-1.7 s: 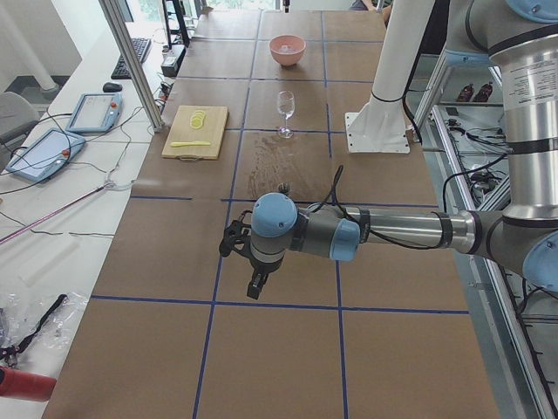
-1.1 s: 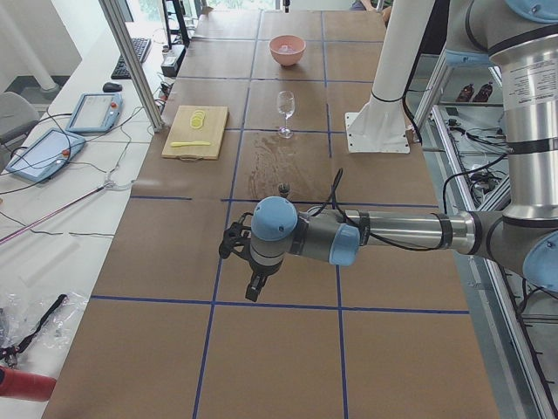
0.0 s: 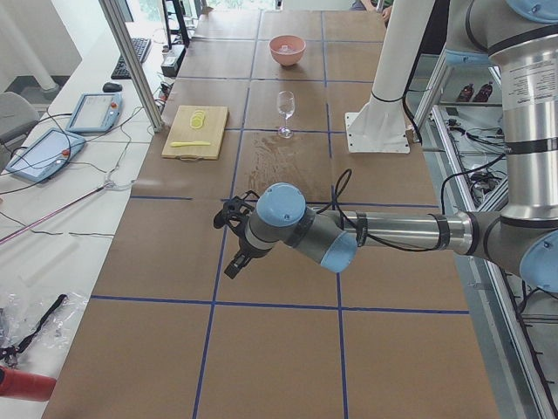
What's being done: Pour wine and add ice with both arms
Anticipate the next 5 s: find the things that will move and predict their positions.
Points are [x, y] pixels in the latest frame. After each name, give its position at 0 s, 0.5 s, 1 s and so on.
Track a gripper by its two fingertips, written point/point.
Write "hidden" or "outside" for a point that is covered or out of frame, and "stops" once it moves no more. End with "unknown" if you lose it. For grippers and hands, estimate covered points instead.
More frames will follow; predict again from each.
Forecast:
robot's left gripper: [233, 271]/[253, 247] [218, 252]/[239, 228] [221, 232]/[241, 210] [228, 197]/[243, 177] [240, 179]/[251, 160] [254, 180]/[262, 161] [264, 190]/[270, 172] [272, 196]/[277, 178] [278, 198]/[282, 180] [279, 204]/[283, 187] [279, 206]/[282, 189]

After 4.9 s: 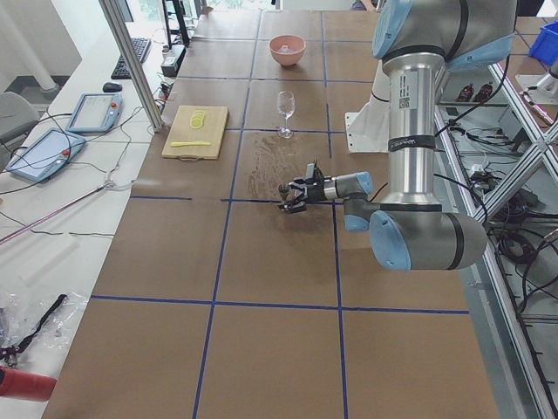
steel jigger: [283, 197] [283, 197] [283, 197] [283, 197] [283, 197] [283, 197] [283, 197] [283, 196] [284, 188] [285, 175] [285, 162]
robot's left gripper: [279, 206]/[282, 189] [278, 202]/[280, 192] [279, 203]/[282, 193] [279, 206]/[282, 196] [279, 206]/[282, 196] [280, 206]/[283, 196] [281, 205]/[283, 195] [281, 201]/[282, 197] [281, 195]/[282, 191] [281, 182]/[282, 178] [281, 167]/[283, 164]

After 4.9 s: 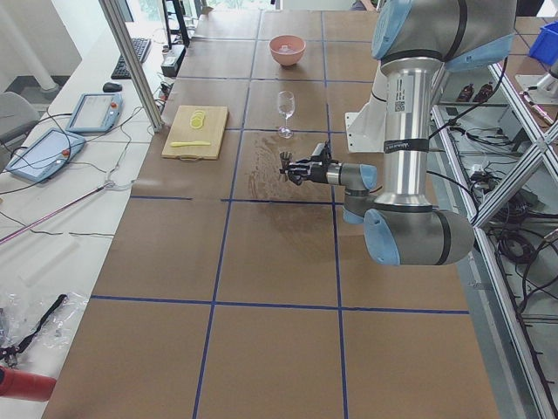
steel jigger: [285, 166] [285, 152] [284, 138] [281, 125] [277, 114] [277, 108] [276, 103] [275, 100] [274, 97] stops
robot's left gripper: [280, 170]/[282, 167] [282, 160]/[284, 157] [281, 143]/[283, 140] [277, 126]/[280, 124] [273, 117]/[276, 116] [273, 111]/[276, 111] [273, 106]/[275, 107] [271, 101]/[273, 103] [270, 97]/[272, 101] [270, 94]/[271, 98] [270, 93]/[271, 98]

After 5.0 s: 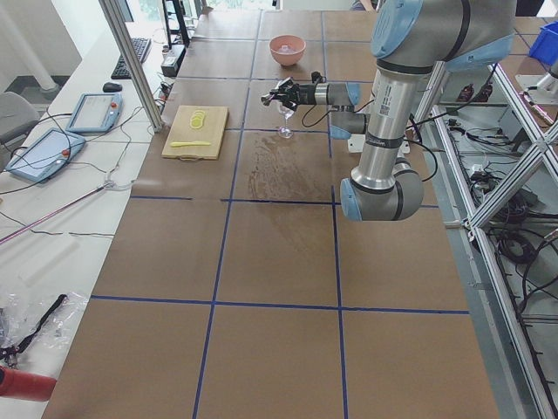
steel jigger: [276, 93] [276, 90] [276, 86] [276, 88] [278, 96] [279, 107] [280, 128] [281, 148] [281, 168] [278, 183] [276, 193]
robot's left gripper: [270, 93]/[271, 98] [271, 90]/[272, 95] [271, 86]/[272, 91] [271, 86]/[272, 90] [274, 97]/[276, 97] [275, 108]/[278, 107] [276, 128]/[279, 127] [278, 151]/[281, 148] [279, 172]/[282, 168] [277, 187]/[279, 182] [274, 197]/[276, 193]

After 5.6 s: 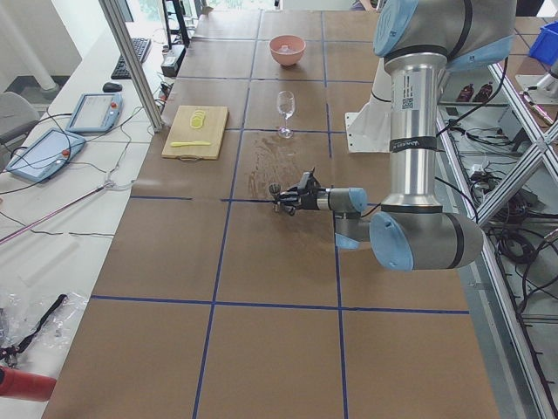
robot's left gripper: [273, 201]/[275, 197] [274, 202]/[276, 198] [274, 202]/[276, 198] [274, 201]/[276, 196] [273, 202]/[277, 193] [272, 201]/[280, 184] [265, 193]/[273, 175] [242, 188]/[253, 172] [201, 198]/[217, 184] [186, 234]/[206, 216] [214, 291]/[226, 264]

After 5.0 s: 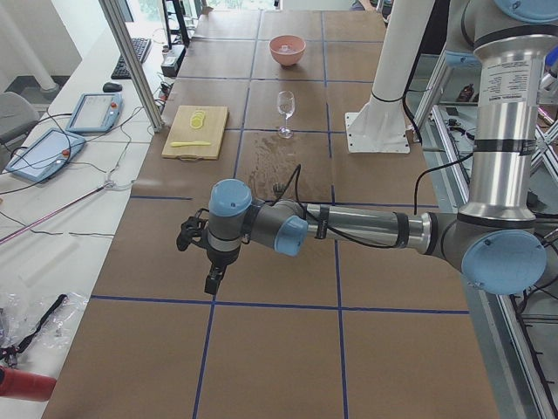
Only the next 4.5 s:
clear ice cube: [286, 49] [286, 49] [286, 49] [286, 49] [286, 49] [286, 49] [286, 49] [285, 49] [279, 46] [273, 43]
robot's left gripper: [214, 291]/[226, 264] [248, 303]/[253, 272] [247, 296]/[252, 266] [244, 290]/[249, 260] stops
robot's right gripper: [277, 8]/[275, 2] [276, 8]/[275, 2] [276, 26]/[275, 19] [282, 43]/[281, 35] [287, 49]/[283, 41] [289, 51]/[283, 43] [288, 53]/[283, 46] [288, 53]/[285, 49] [286, 49]/[285, 47] [275, 46]/[274, 44]

